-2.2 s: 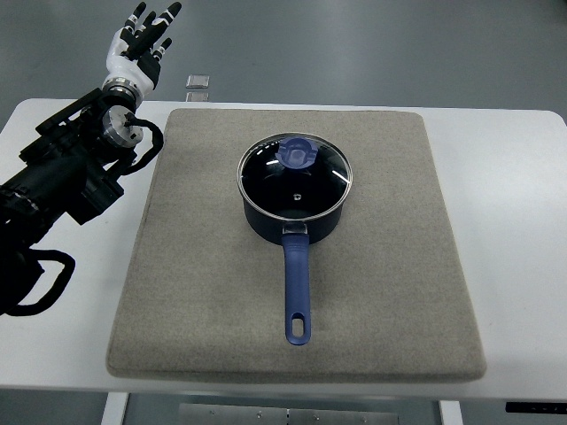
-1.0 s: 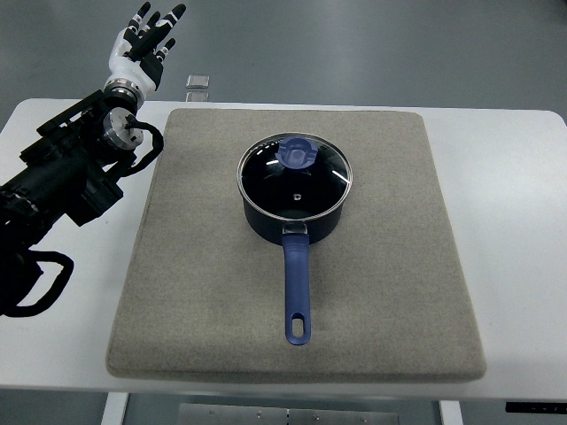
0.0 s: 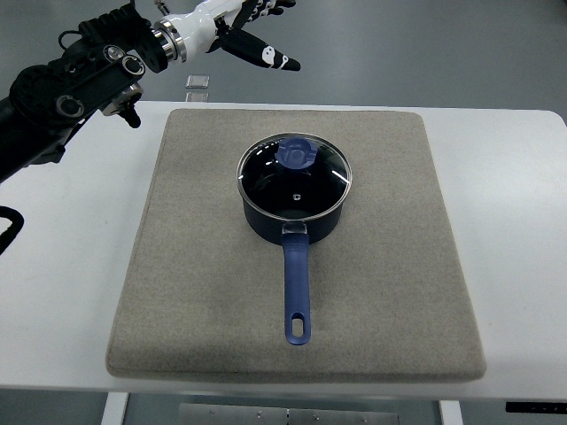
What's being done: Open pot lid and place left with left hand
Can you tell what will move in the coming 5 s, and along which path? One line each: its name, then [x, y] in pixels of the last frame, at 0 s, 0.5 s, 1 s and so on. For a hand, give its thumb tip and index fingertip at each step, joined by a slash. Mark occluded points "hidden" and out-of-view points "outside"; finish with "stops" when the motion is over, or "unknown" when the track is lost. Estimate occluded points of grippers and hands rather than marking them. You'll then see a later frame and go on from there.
white and black robot hand: [299, 67]/[294, 3] [293, 113]/[352, 47] [271, 164]/[349, 149] [257, 154]/[333, 143] [251, 158]/[327, 146] [249, 161]/[327, 149] [247, 163]/[326, 151] [250, 162]/[328, 153] [253, 165]/[330, 158] [253, 170]/[328, 164] [252, 167]/[326, 159]

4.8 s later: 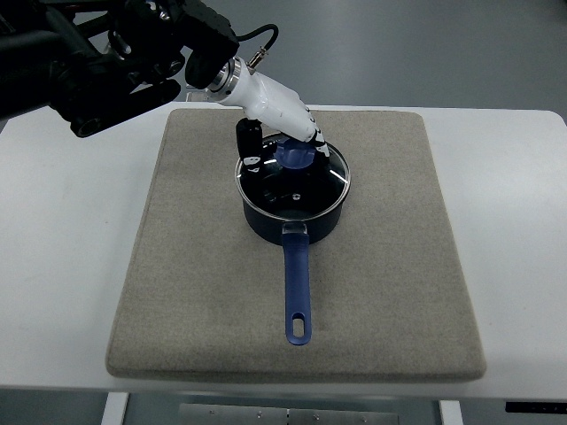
glass lid with blue knob: [293, 177] [293, 177] [293, 177] [293, 177] [293, 177] [294, 176] [286, 178] [289, 180] [296, 172] [270, 128] [197, 92]
white and black robot hand: [253, 167]/[328, 159] [250, 165]/[324, 157] [251, 159]/[325, 149] [255, 159]/[324, 153] [261, 161]/[322, 159] [268, 161]/[324, 159] [263, 164]/[315, 161] [268, 166]/[318, 164] [275, 159]/[326, 156] [258, 120]/[292, 111] [186, 88]/[214, 73]

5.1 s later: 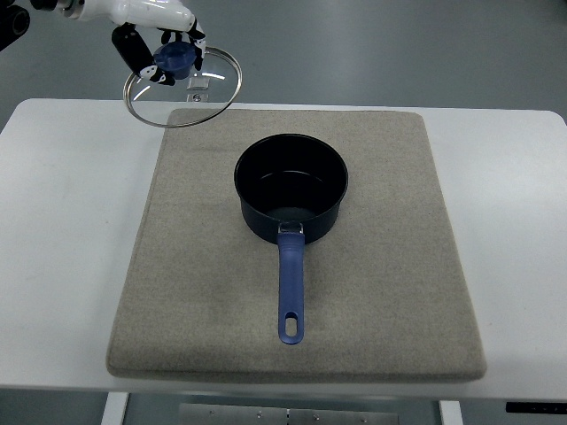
glass lid with blue knob: [183, 87] [186, 115] [190, 144] [191, 165] [189, 161] [192, 163] [194, 166] stops
white and black robot hand: [171, 82]/[198, 67] [175, 111]/[202, 97] [179, 140]/[205, 127] [182, 162]/[207, 149] [180, 159]/[204, 147] [182, 161]/[206, 149] [184, 164]/[209, 152] [185, 166]/[223, 144] [198, 149]/[237, 123] [239, 23]/[223, 0] [195, 13]/[170, 0]

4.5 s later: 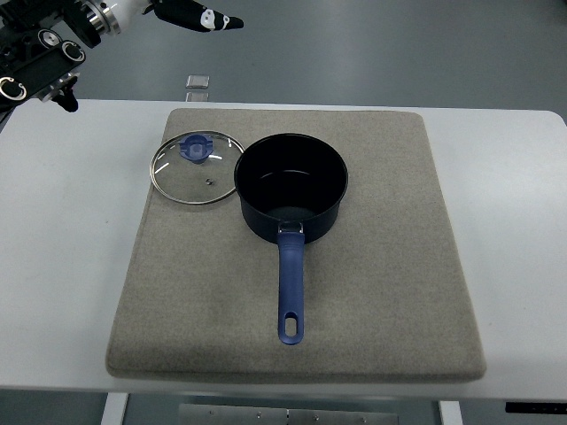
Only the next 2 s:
white and black robot hand: [242, 24]/[226, 0] [198, 14]/[173, 0] [153, 4]/[121, 0] [136, 3]/[105, 2] [125, 5]/[96, 4]

